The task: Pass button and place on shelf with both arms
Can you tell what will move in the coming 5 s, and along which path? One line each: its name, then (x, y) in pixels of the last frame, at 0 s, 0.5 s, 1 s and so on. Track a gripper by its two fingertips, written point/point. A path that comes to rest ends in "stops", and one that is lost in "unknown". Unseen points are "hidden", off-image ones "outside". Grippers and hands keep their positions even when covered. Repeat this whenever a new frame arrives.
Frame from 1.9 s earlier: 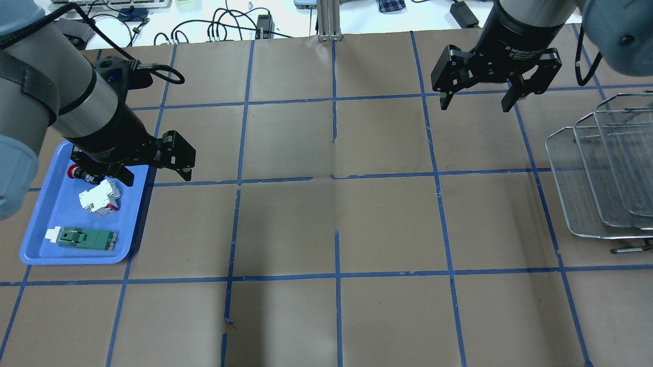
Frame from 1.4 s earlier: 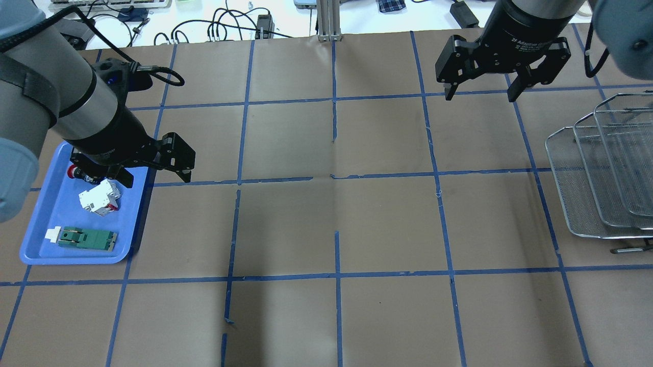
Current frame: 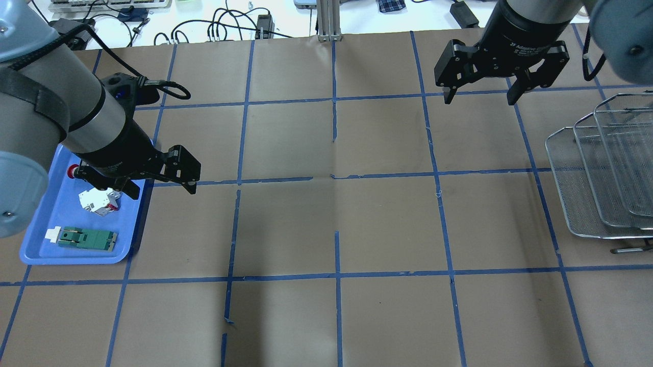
robot's left gripper: (141, 194)/(193, 189) (141, 194)/(192, 188) (115, 178)/(164, 166) (62, 181)/(107, 158) (30, 176)/(65, 145) (17, 179)/(43, 145) (24, 180)/(45, 147) (44, 189)/(62, 157) (60, 192)/(75, 161) (65, 191)/(79, 161) (72, 184)/(79, 170)

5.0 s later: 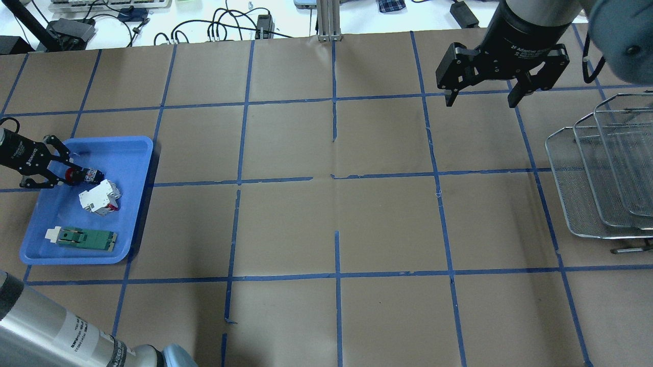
red push button: (85, 175) (109, 156) (134, 136) (159, 116) (231, 121) (306, 126) (354, 131) (369, 135) (384, 138) stops
robot's left gripper: (72, 184)/(79, 170) (68, 179)/(75, 165) (85, 158)/(91, 143) (147, 128)/(153, 112) (246, 140)/(250, 122) (319, 147)/(320, 129) (345, 152)/(344, 135) (363, 156)/(362, 138) (373, 158)/(371, 139) stops
robot's right gripper: (451, 101)/(509, 103) (451, 101)/(510, 103) (452, 101)/(510, 103) (476, 95)/(533, 98) (530, 93)/(578, 100) (524, 95)/(554, 119) (493, 87)/(509, 123) (434, 93)/(452, 130) (405, 109)/(426, 142) (390, 120)/(411, 151) (387, 132)/(399, 150)

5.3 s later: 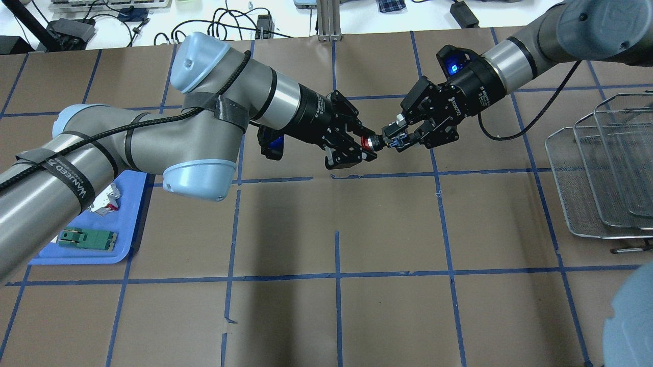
red push button: (385, 139) (387, 138) (413, 131) (503, 119) hidden hidden hidden hidden (651, 148) stops
robot's left gripper: (374, 157)/(372, 138) (370, 161)/(367, 129) (322, 143)/(321, 100) (223, 135)/(245, 97) (153, 132)/(199, 114) (134, 146)/(186, 131) (131, 160)/(185, 151) (124, 163)/(179, 156) stops
robot's right gripper: (388, 135)/(396, 147) (389, 133)/(398, 144) (422, 126)/(432, 135) (540, 114)/(555, 115) outside outside outside outside outside (590, 105)/(651, 97) (478, 111)/(541, 106)

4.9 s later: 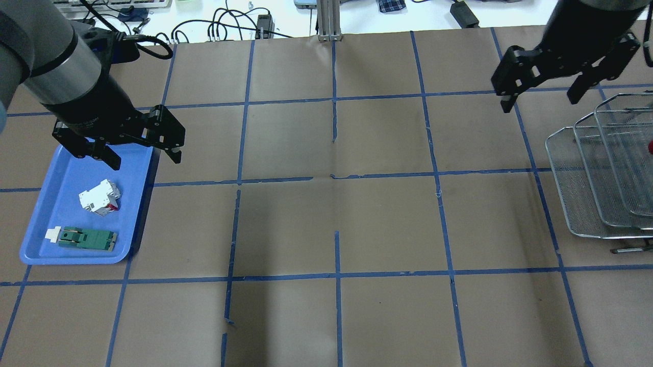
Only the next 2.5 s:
robot's right gripper: (502, 109)/(565, 101) (449, 114)/(510, 112) (443, 119)/(503, 118) stops

